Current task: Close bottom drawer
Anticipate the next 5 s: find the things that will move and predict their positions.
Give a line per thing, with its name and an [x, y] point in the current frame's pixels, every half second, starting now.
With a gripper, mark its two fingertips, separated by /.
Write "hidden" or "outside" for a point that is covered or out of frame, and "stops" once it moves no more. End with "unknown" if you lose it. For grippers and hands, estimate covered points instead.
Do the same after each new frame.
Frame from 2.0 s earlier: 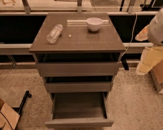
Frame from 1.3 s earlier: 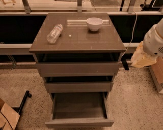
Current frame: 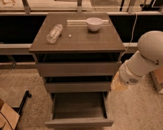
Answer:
robot gripper with yellow fingers: [112, 84]/[113, 89] [109, 87]/[110, 92] [103, 93]/[104, 97] [101, 96]/[102, 100] [100, 100]/[101, 103] [99, 103]/[100, 106] [100, 105]/[101, 109] [98, 108]/[99, 111] [99, 115]/[100, 118] [97, 117]/[99, 120] [97, 120]/[98, 123]

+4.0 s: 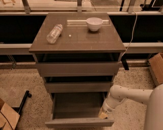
gray wooden drawer: [79, 109] [79, 109] [79, 109] [79, 109] [79, 109] [79, 108] [79, 106] [79, 105] [79, 103] [79, 101] [79, 98]
robot gripper with yellow fingers: [99, 115]/[100, 118] [97, 117]/[99, 120] [97, 120]/[98, 123] [97, 123]/[99, 125] [97, 125]/[99, 128] [97, 128]/[99, 129] [97, 127]/[99, 129] [96, 124]/[98, 126] [95, 120]/[97, 122] [95, 117]/[96, 119] [93, 115]/[95, 117]

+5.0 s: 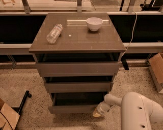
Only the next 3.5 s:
gray wooden drawer: [79, 98] [79, 98] [79, 96] [79, 94] [79, 92] [79, 91] stops
robot gripper with yellow fingers: [93, 115]/[95, 117] [93, 114]/[95, 116] [92, 110]/[94, 113] [91, 104]/[92, 107] [90, 102]/[91, 104] [89, 101]/[90, 103] stops

